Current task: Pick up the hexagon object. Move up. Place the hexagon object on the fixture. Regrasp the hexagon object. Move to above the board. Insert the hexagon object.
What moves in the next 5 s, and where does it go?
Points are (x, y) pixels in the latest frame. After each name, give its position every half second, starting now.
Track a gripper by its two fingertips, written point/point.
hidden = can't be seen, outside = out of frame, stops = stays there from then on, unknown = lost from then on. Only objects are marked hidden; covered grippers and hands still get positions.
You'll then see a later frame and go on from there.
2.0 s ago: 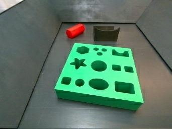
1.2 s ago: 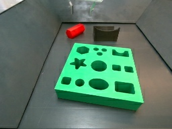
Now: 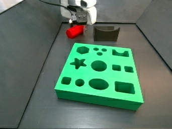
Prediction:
red hexagonal prism: (76, 31) (76, 31) (76, 32) (76, 32) (76, 24) (76, 16) hidden hidden hidden hidden (105, 0)
gripper: (85, 34)/(73, 30) (82, 33)/(76, 31) (81, 33)/(76, 31) (81, 33)/(76, 31) (82, 25)/(76, 24) (82, 18)/(76, 16) (82, 5)/(75, 4) outside outside outside outside

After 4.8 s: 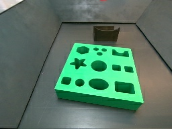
red hexagonal prism: (103, 0) (107, 1) (107, 8) (106, 16) (106, 22) (106, 24) (106, 26) (106, 27) stops
gripper: outside (111, 1)/(103, 1) (111, 2)/(104, 2) (110, 16)/(102, 16) (109, 29)/(102, 29) (110, 30)/(103, 30) (115, 24)/(100, 24) (118, 12)/(101, 12) (121, 3)/(103, 2) (124, 1)/outside (123, 1)/outside

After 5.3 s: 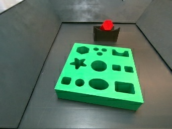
red hexagonal prism: (106, 27) (106, 27) (106, 27) (106, 27) (106, 27) (106, 27) (106, 27) (106, 25) (103, 16) (101, 6) hidden
gripper: (122, 1)/outside outside outside outside (117, 7)/(99, 6) (114, 19)/(98, 19) (113, 28)/(98, 28) (114, 29)/(98, 29) (107, 22)/(100, 23) (105, 9)/(97, 10) outside

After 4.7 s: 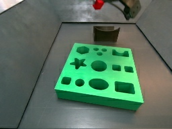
red hexagonal prism: (100, 2) hidden hidden hidden hidden (90, 0) (94, 5) (96, 14) (95, 23) (91, 32) (86, 36)
gripper: (104, 2)/(96, 4) outside outside outside outside outside outside (106, 13)/(93, 10) (102, 23)/(91, 20) (96, 32)/(86, 29) (91, 35)/(82, 32)

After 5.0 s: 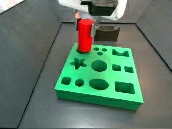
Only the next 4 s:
red hexagonal prism: (86, 36) (84, 37) (83, 38) stops
gripper: (91, 35)/(82, 32) (87, 37)/(79, 34) stops

